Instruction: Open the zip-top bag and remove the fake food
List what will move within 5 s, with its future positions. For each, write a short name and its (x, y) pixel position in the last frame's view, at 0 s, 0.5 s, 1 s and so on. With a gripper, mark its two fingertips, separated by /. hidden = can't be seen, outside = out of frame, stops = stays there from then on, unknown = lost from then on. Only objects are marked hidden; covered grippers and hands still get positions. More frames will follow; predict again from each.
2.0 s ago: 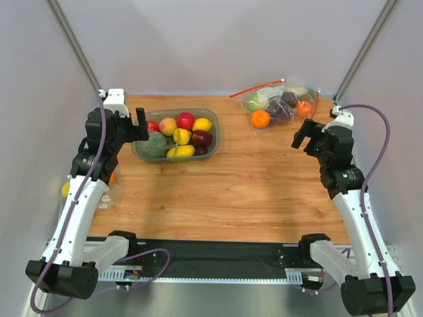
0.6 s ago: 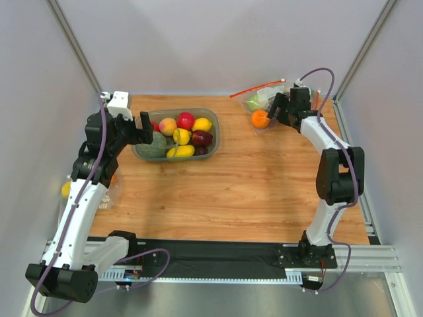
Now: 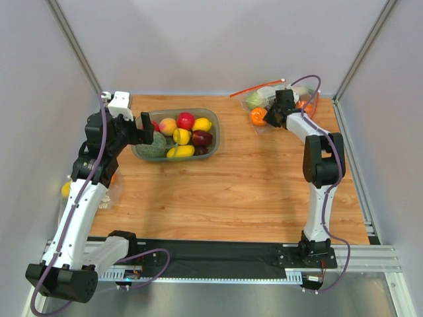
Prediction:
clear zip-top bag with orange zipper: (264, 105) (262, 108) (256, 131) (248, 170) (247, 183) (248, 186) (247, 185) (248, 185) (248, 186) (246, 185) (241, 185)
green toy cabbage: (256, 101) (255, 104) (250, 129) (244, 166) (241, 180) (241, 182) (240, 181) (239, 181) (239, 182) (238, 182) (235, 182)
toy orange: (259, 116) (257, 120) (254, 141) (249, 178) (250, 198) (250, 202) (249, 203) (250, 203) (249, 205) (248, 205) (241, 206)
purple toy grapes: (278, 109) (276, 112) (273, 134) (268, 170) (267, 184) (266, 186) (267, 186) (268, 186) (268, 188) (266, 187) (258, 187)
robot's left gripper: (129, 122)/(154, 125) (129, 122)/(153, 126) (143, 125)/(165, 130) (180, 135)/(196, 145) (205, 167)/(219, 178) (207, 176)/(221, 185) (218, 181)/(218, 181) (210, 169)/(218, 175) (210, 179)/(223, 187) (221, 189)/(221, 189) (217, 175)/(217, 175)
robot's right gripper: (266, 119)/(269, 120) (265, 124)/(265, 124) (265, 138)/(265, 138) (259, 180)/(259, 180) (261, 199)/(261, 199) (260, 203)/(260, 203) (258, 197)/(262, 197) (254, 168)/(260, 168) (255, 176)/(262, 177) (255, 174)/(263, 175) (242, 152)/(253, 152)

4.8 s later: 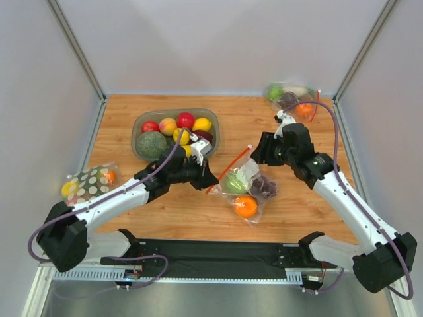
clear zip-top bag with orange zipper: (244, 184) (234, 188) (240, 191) (243, 193) (247, 187) (237, 189) (237, 193) (238, 198) (238, 202) stops
green toy cabbage: (236, 182) (231, 181) (239, 187) (241, 189) (246, 188) (233, 194) (234, 196) (234, 200) (234, 203) stops
toy orange: (245, 206) (231, 205) (237, 209) (239, 211) (253, 199) (238, 207) (240, 205) (242, 205) (241, 208) stops
purple toy grapes: (263, 187) (247, 187) (249, 190) (250, 192) (235, 188) (215, 201) (216, 201) (218, 201) (218, 204) stops
robot's left gripper: (218, 181)/(218, 181) (218, 176)/(218, 176) (233, 183)/(233, 183) (234, 179)/(239, 188) (208, 153)/(222, 168) (208, 167)/(218, 183) (220, 178)/(220, 178) (219, 186)/(219, 186) stops
robot's right gripper: (251, 156)/(262, 156) (231, 153)/(243, 152) (243, 161)/(250, 160) (249, 168)/(249, 168) (240, 166)/(240, 166) (229, 167)/(229, 167) (229, 175)/(229, 175) (232, 173)/(235, 166) (218, 180)/(221, 172) (208, 176)/(211, 170) (207, 175)/(207, 173)

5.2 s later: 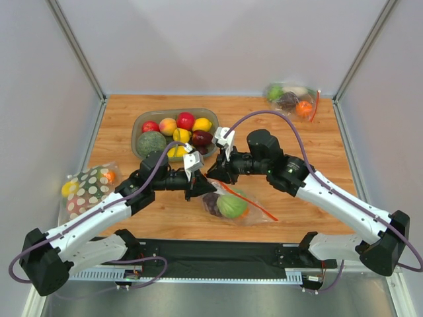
clear zip-top bag with orange zipper: (236, 203) (235, 203) (233, 200) (229, 198) (228, 198) (226, 198) (227, 199) (228, 200) (229, 201) (224, 197) (219, 189)
green toy cabbage: (232, 204) (231, 204) (231, 201) (228, 200) (227, 200) (225, 199) (225, 200) (226, 202) (227, 202) (227, 198) (221, 192)
toy orange: (239, 209) (239, 209) (237, 207) (234, 207) (233, 207) (230, 206) (231, 209) (234, 209) (235, 209) (234, 206) (227, 199)
purple toy grapes: (215, 205) (215, 205) (212, 202) (209, 201) (209, 201) (208, 200) (209, 202) (210, 204) (211, 205) (210, 202) (204, 193)
robot's left gripper: (217, 188)/(217, 188) (217, 188)/(217, 188) (215, 184)/(215, 184) (213, 181)/(213, 181) (213, 181)/(213, 181) (210, 179)/(210, 179) (211, 180)/(212, 183) (215, 184)/(215, 186) (215, 185)/(215, 185) (212, 178)/(212, 178) (205, 168)/(205, 168)
robot's right gripper: (206, 175)/(207, 173) (206, 176)/(207, 175) (208, 175)/(209, 174) (210, 174)/(210, 173) (210, 175)/(210, 174) (211, 176)/(212, 175) (211, 178)/(212, 177) (211, 179)/(212, 178) (211, 179)/(212, 178) (213, 179)/(214, 178) (217, 180)/(217, 179)

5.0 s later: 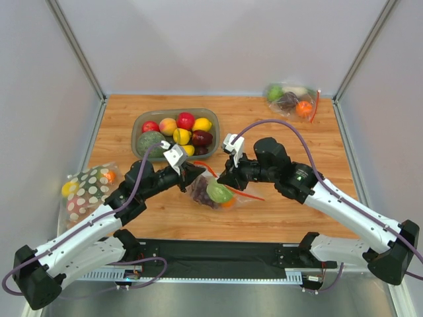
clear zip-top bag with orange zipper: (219, 188) (211, 184) (203, 181) (201, 182) (208, 188) (211, 190) (211, 190) (211, 190) (210, 190) (212, 187) (213, 185)
green toy cabbage: (220, 191) (214, 188) (206, 186) (202, 186) (205, 188) (207, 190) (207, 190) (207, 190) (207, 190) (208, 187) (211, 182)
toy orange: (227, 199) (222, 199) (217, 199) (214, 198) (216, 200) (220, 200) stops
purple toy grapes: (203, 192) (197, 189) (190, 189) (189, 191) (194, 195) (196, 197) stops
robot's left gripper: (204, 167)/(204, 167) (192, 160)/(192, 160) (179, 157)/(179, 157) (177, 158)/(177, 158) (195, 168)/(195, 168) (197, 170)/(197, 170) (197, 171)/(197, 171) (197, 171)/(197, 171) (198, 171)/(198, 171) (189, 161)/(196, 167) (203, 168)/(212, 173)
robot's right gripper: (218, 180)/(218, 179) (223, 182)/(223, 181) (229, 182)/(230, 181) (232, 184)/(233, 183) (220, 185)/(226, 175) (215, 182)/(221, 173) (218, 174)/(224, 166) (213, 179)/(219, 172) (209, 183)/(209, 183) (213, 171)/(213, 171) (213, 165)/(213, 165)

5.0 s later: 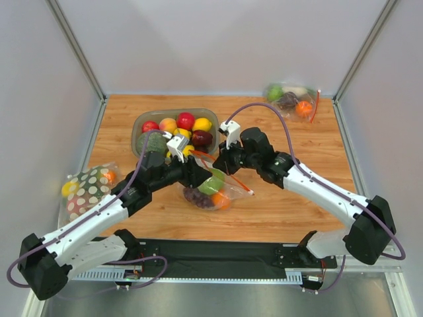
clear zip-top bag with orange zipper: (213, 184) (213, 185) (213, 184) (216, 181) (217, 182) (217, 182) (216, 183) (216, 184) (211, 188) (209, 190) (208, 191)
green toy cabbage: (211, 182) (212, 182) (214, 180) (219, 179) (220, 178) (221, 178) (220, 178) (220, 178) (217, 179) (218, 175) (220, 171)
toy orange: (221, 199) (221, 201) (220, 202) (221, 202) (222, 202) (223, 201) (223, 201) (222, 202) (217, 206) (215, 208) (213, 210)
robot's left gripper: (203, 168)/(212, 173) (201, 168)/(213, 171) (205, 168)/(205, 168) (201, 169)/(201, 169) (201, 173)/(201, 173) (205, 174)/(205, 174) (205, 173)/(205, 173) (204, 173)/(204, 173) (204, 174)/(204, 174) (203, 174)/(203, 174) (199, 174)/(199, 174)
robot's right gripper: (213, 165)/(213, 165) (212, 168)/(212, 168) (219, 161)/(219, 161) (236, 153)/(236, 153) (243, 155)/(243, 155) (228, 160)/(236, 152) (211, 174)/(217, 169) (211, 182)/(224, 171) (211, 184)/(224, 174) (216, 183)/(217, 182) (222, 172)/(223, 171)

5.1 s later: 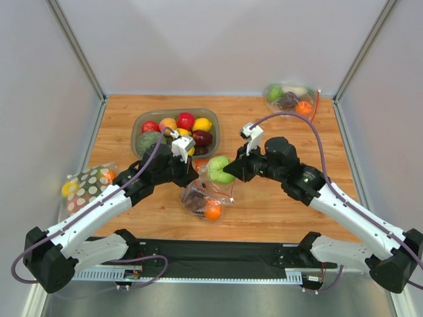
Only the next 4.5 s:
clear zip-top bag with orange zipper: (208, 192) (205, 191) (204, 190) (204, 190) (203, 191) (203, 192) (203, 192) (203, 192) (203, 193) (202, 198)
green toy cabbage: (221, 170) (212, 141) (198, 137) (188, 145) stops
robot's left gripper: (198, 175)/(198, 175) (196, 176)/(196, 176) (193, 176)/(193, 176) (193, 177)/(193, 177) (192, 177)/(192, 177) (190, 176)/(190, 177) (189, 176)/(189, 176) (188, 176)/(188, 176) (189, 177)/(189, 177) (189, 182)/(189, 182)
robot's right gripper: (226, 167)/(227, 167) (226, 131)/(226, 130) (201, 138)/(202, 138) (187, 141)/(193, 139) (188, 130)/(202, 124) (207, 123)/(224, 116) (203, 165)/(213, 156) (192, 178)/(198, 173) (196, 190)/(203, 184) (204, 208)/(212, 202)

